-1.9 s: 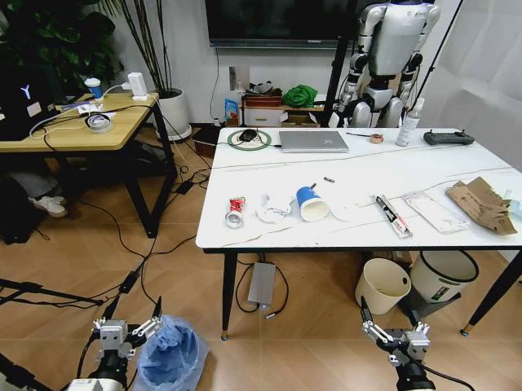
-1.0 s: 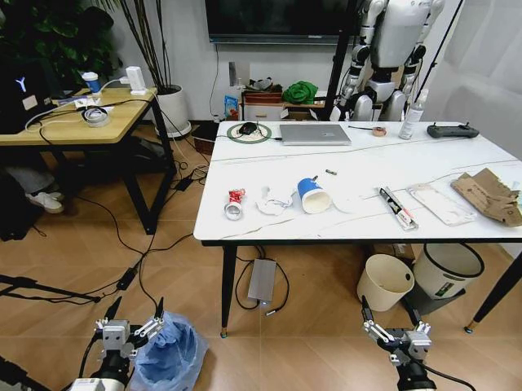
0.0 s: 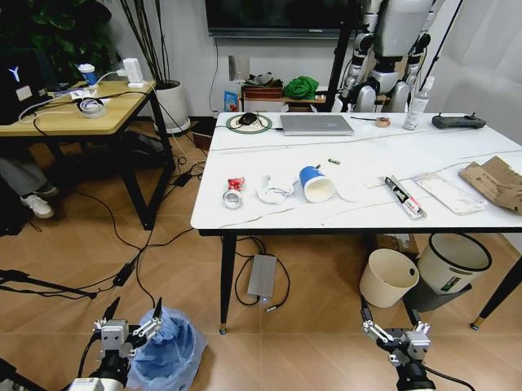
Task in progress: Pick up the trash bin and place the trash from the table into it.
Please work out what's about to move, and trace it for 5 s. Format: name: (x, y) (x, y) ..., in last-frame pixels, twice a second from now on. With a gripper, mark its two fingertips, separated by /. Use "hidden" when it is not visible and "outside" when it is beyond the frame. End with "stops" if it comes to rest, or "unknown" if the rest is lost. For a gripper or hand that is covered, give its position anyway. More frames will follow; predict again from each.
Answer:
trash bin with blue liner: (167, 351) (166, 349) (165, 348) (164, 346) (163, 344) (162, 342) (160, 341) (158, 339) (156, 337) stops
blue paper cup: (316, 184) (318, 179) (320, 172) (321, 166) (323, 159) (324, 152) (326, 144) (327, 137) (329, 130) (330, 125) (331, 121)
crumpled white tissue: (275, 190) (275, 184) (276, 178) (276, 171) (277, 165) (277, 158) (278, 150) (279, 142) (279, 136) (280, 130) (280, 127)
robot's left gripper: (121, 300)/(158, 300) (121, 300)/(159, 300) (122, 301)/(159, 300) (121, 301)/(159, 300) (121, 302)/(158, 301) (120, 302)/(158, 302) (121, 302)/(158, 302) (121, 303)/(158, 302) (117, 306)/(155, 304) (99, 316)/(137, 311) (77, 344)/(114, 334)
robot's right gripper: (402, 299)/(365, 300) (400, 299)/(364, 300) (400, 299)/(363, 300) (399, 298)/(363, 299) (396, 298)/(360, 299) (396, 298)/(360, 299) (395, 298)/(360, 299) (392, 298)/(356, 300) (387, 293)/(353, 295) (381, 287)/(348, 289) (377, 288)/(345, 290)

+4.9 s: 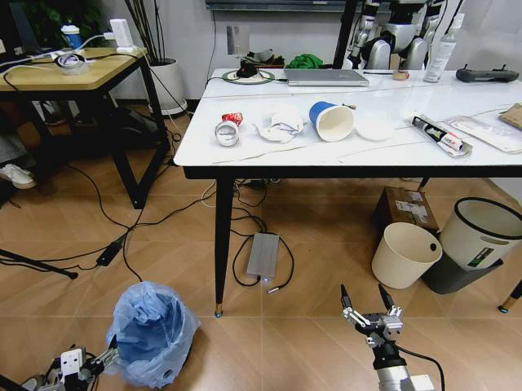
trash bin with blue liner: (153, 335) (153, 335) (153, 335) (154, 335) (153, 335) (145, 332) (143, 331) (146, 332) (150, 333) (169, 330) (197, 332)
robot's left gripper: (76, 346)/(113, 336) (92, 325)/(124, 315) (101, 334)/(131, 324) (100, 330)/(131, 321) (109, 336)/(139, 327) (106, 343)/(136, 333) (105, 337)/(133, 326) (110, 339)/(127, 332) (119, 335)/(120, 335) (134, 326)/(134, 326) (161, 318)/(161, 318)

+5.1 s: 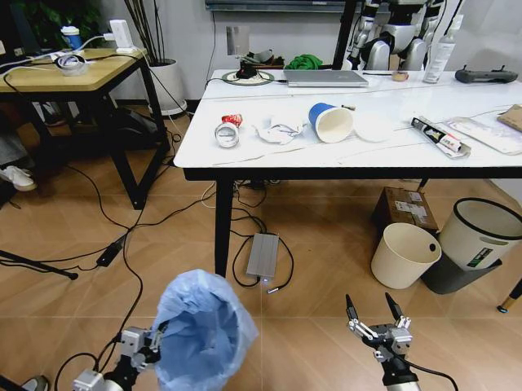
trash bin with blue liner: (203, 332) (221, 329) (231, 328) (231, 328) (230, 327) (229, 327) (229, 327) (233, 330) stops
blue paper cup: (331, 122) (331, 122) (330, 128) (328, 136) (326, 144) (324, 152) (323, 159) (321, 166) (319, 173) (318, 179) (317, 184)
crumpled white tissue: (280, 129) (280, 129) (279, 134) (278, 142) (278, 150) (277, 158) (277, 165) (276, 172) (275, 178) (275, 184) (275, 190)
robot's left gripper: (168, 316)/(168, 316) (185, 310)/(185, 310) (194, 311)/(194, 311) (192, 310)/(192, 310) (190, 308)/(190, 308) (190, 311)/(190, 311) (189, 312)/(189, 312) (193, 315)/(194, 315) stops
robot's right gripper: (384, 295)/(350, 298) (386, 296)/(351, 300) (389, 297)/(353, 302) (391, 298)/(355, 302) (394, 299)/(357, 304) (393, 302)/(356, 307) (388, 299)/(352, 304) stops

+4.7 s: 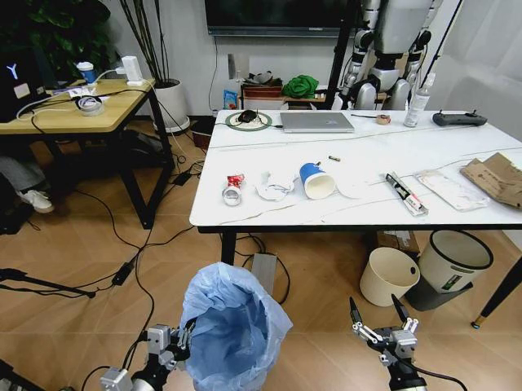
trash bin with blue liner: (234, 330) (234, 330) (234, 331) (235, 330) (236, 330) (237, 328) (237, 327) (234, 323) (234, 330) (222, 331) (213, 331)
blue paper cup: (317, 181) (316, 187) (315, 193) (313, 198) (312, 203) (311, 208) (310, 213) stops
crumpled white tissue: (275, 187) (275, 192) (274, 198) (274, 203) (273, 208) (272, 213) (272, 218) stops
robot's left gripper: (195, 315)/(195, 315) (196, 315)/(196, 315) (196, 315)/(196, 315) (196, 316)/(196, 316) (196, 314)/(196, 314) (197, 313)/(197, 313) (197, 311)/(197, 311) (194, 307)/(195, 307) (194, 313)/(195, 313) (179, 320)/(179, 320) (172, 319)/(172, 319)
robot's right gripper: (390, 297)/(354, 301) (389, 296)/(353, 301) (389, 296)/(353, 301) (388, 294)/(352, 299) (389, 294)/(353, 299) (390, 293)/(352, 299) (390, 293)/(353, 298) (390, 294)/(352, 299) (397, 286)/(359, 288) (414, 226)/(379, 222) (380, 193)/(349, 202)

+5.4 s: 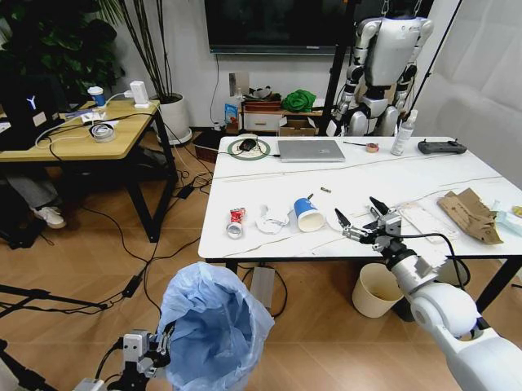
trash bin with blue liner: (214, 331) (213, 328) (214, 327) (213, 326) (218, 326) (223, 326) (234, 325) (251, 324) (255, 325) (251, 325) (247, 324)
blue paper cup: (309, 215) (309, 215) (309, 215) (309, 215) (309, 210) (310, 205) (310, 194) (275, 243) (252, 290) (251, 315) (249, 335)
robot's left gripper: (174, 318)/(174, 318) (172, 315)/(173, 315) (173, 314)/(173, 314) (172, 314)/(172, 314) (173, 314)/(173, 314) (176, 313)/(176, 313) (194, 309)/(194, 309) (213, 309)/(213, 309) (217, 300)/(217, 300) (217, 300)/(217, 300) (207, 308)/(207, 308)
robot's right gripper: (369, 200)/(339, 211) (341, 207)/(315, 218) (336, 212)/(312, 223) (334, 211)/(311, 220) (326, 210)/(314, 215) (316, 213)/(316, 213) (324, 194)/(323, 194) (288, 240)/(288, 240) (267, 273)/(267, 273) (267, 276)/(262, 286) (295, 215)/(276, 234)

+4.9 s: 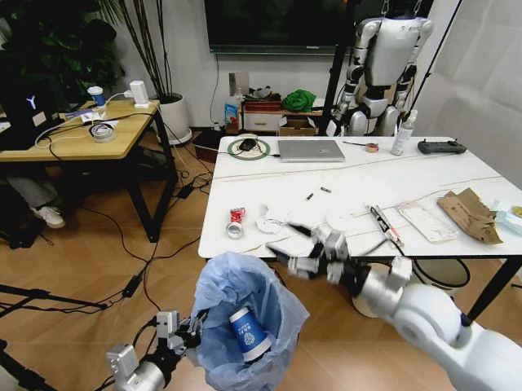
trash bin with blue liner: (248, 324) (244, 324) (237, 323) (238, 321) (238, 320) (240, 319) (248, 319) (252, 320) (251, 320) (248, 325) (238, 329)
blue paper cup: (250, 335) (246, 335) (240, 334) (240, 332) (240, 330) (242, 328) (251, 328) (255, 329) (255, 331) hidden hidden
crumpled white tissue: (272, 220) (272, 220) (272, 220) (272, 220) (271, 219) (271, 212) (278, 186) (244, 265) (240, 300) (240, 325) (230, 335)
robot's left gripper: (209, 306)/(209, 306) (204, 307)/(204, 307) (197, 307)/(198, 307) (198, 306)/(198, 306) (198, 304)/(198, 304) (199, 303)/(199, 303) (208, 301)/(209, 301) (211, 301)/(211, 301) (210, 302)/(210, 302) (209, 306)/(210, 306) (197, 315)/(197, 315)
robot's right gripper: (286, 232)/(270, 252) (304, 201)/(280, 210) (283, 200)/(259, 203) (290, 205)/(266, 209) (281, 207)/(268, 209) (276, 206)/(276, 206) (288, 167)/(288, 167) (234, 242)/(234, 242) (241, 286)/(240, 290) (257, 262)/(250, 289) (290, 206)/(266, 223)

